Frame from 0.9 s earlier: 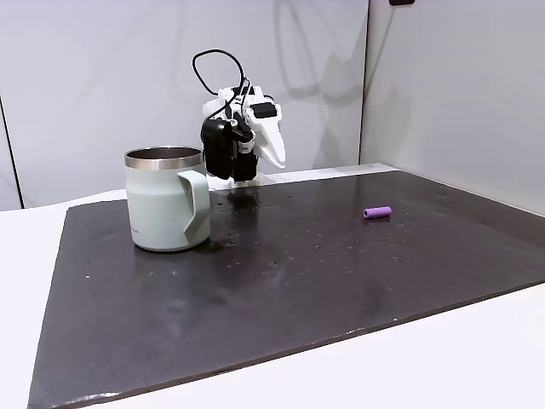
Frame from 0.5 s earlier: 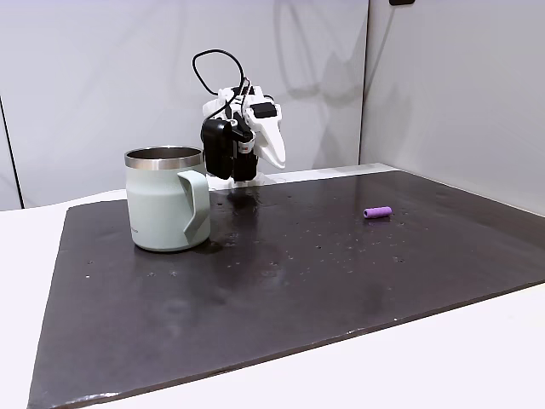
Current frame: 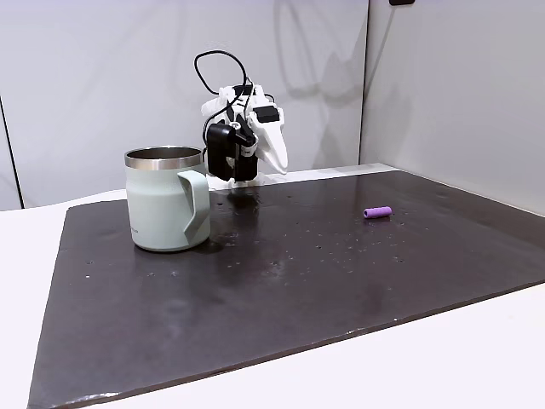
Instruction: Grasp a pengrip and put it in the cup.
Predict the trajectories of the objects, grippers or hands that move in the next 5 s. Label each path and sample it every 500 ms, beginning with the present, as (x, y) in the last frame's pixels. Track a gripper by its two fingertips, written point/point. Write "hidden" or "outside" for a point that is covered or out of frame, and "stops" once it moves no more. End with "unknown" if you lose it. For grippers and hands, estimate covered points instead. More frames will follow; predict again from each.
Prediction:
purple pen grip: (377, 212) (377, 212) (377, 212) (377, 212) (377, 212) (377, 212) (377, 212) (380, 178) (382, 135) (348, 106) (258, 97)
white robot gripper: (285, 170)/(284, 173) (295, 121)/(290, 131) (331, 104)/(318, 119) (367, 142)/(348, 143) (386, 180)/(362, 172) (386, 199)/(365, 191) (386, 219)/(369, 210) (385, 187)/(372, 179) (384, 141)/(375, 135) (347, 109)/(342, 105) (255, 100)/(255, 96)

